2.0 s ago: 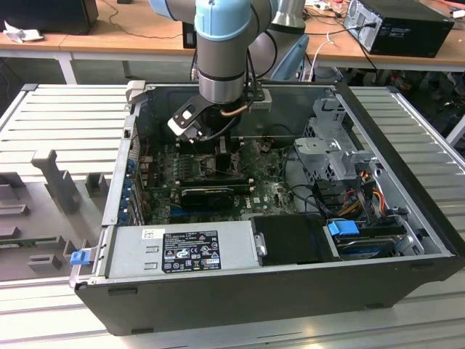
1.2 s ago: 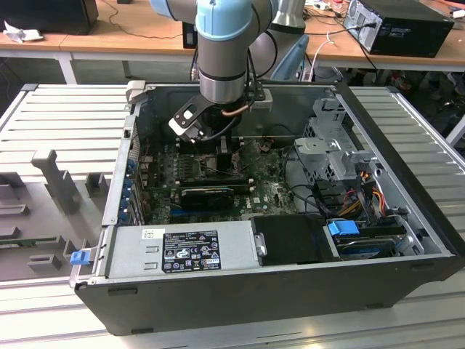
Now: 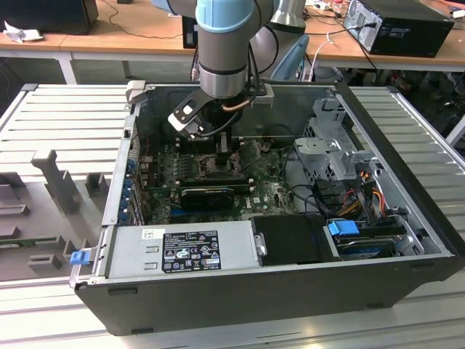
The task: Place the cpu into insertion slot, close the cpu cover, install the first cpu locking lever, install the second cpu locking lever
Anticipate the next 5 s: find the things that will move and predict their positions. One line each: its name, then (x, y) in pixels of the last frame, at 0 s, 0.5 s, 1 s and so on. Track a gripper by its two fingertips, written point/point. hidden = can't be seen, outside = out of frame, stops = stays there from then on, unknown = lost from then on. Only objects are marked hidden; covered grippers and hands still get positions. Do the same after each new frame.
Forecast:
gripper: (221, 169)/(220, 164) (221, 166)/(221, 165) (221, 164)/(221, 164) (221, 161)/(221, 161) (224, 159)/(224, 159) (225, 155)/(225, 155) (227, 146)/(226, 145) (232, 146)/(232, 146) (235, 146)/(235, 146) (236, 146)/(236, 146) (239, 146)/(239, 146)

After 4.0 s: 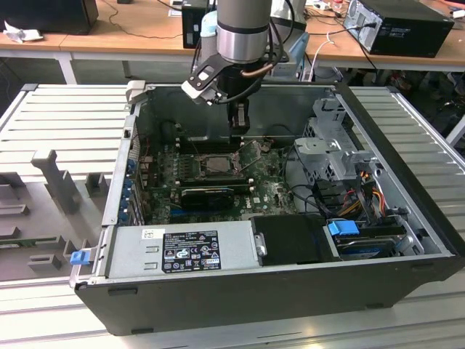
gripper: (235, 146)/(235, 146) (236, 146)/(236, 146) (239, 146)/(239, 146) (241, 146)/(241, 146) (243, 146)/(243, 146) (258, 147)/(258, 146) (267, 150)/(267, 149) (272, 150)/(272, 150) (272, 153)/(272, 152) (266, 153)/(266, 153) (264, 153)/(264, 153)

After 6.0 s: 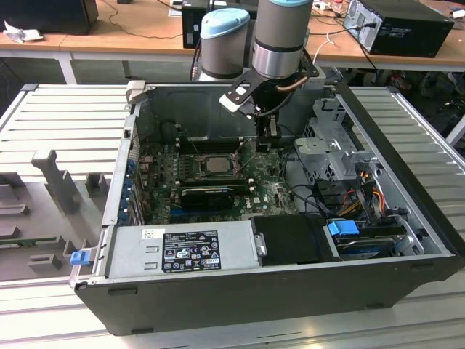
metal CPU socket cover: (246, 154) (245, 154) (244, 153) (243, 153) (243, 153) (242, 152) (239, 152) (235, 152) (228, 154) (224, 156) (222, 159)
gripper: (261, 153)/(261, 153) (260, 153)/(260, 153) (260, 153)/(260, 153) (258, 153)/(258, 153) (257, 153)/(257, 153) (256, 153)/(256, 153) (255, 153)/(255, 153) (251, 154)/(251, 153) (244, 154)/(244, 154) (239, 155)/(239, 154) (236, 158)/(236, 158)

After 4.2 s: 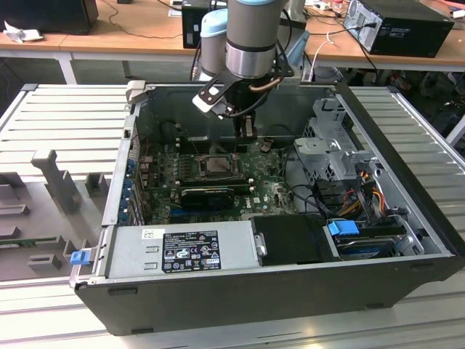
metal CPU socket cover: (225, 155) (223, 157) (222, 160) (220, 162) stops
gripper: (242, 154)/(242, 154) (238, 156)/(238, 156) (234, 160)/(234, 159) (224, 161)/(224, 161) (221, 161)/(221, 161) (218, 161)/(217, 161) (216, 160)/(216, 159) (216, 158)/(216, 157) (217, 153)/(217, 153) (217, 150)/(217, 150) (217, 148)/(217, 147)

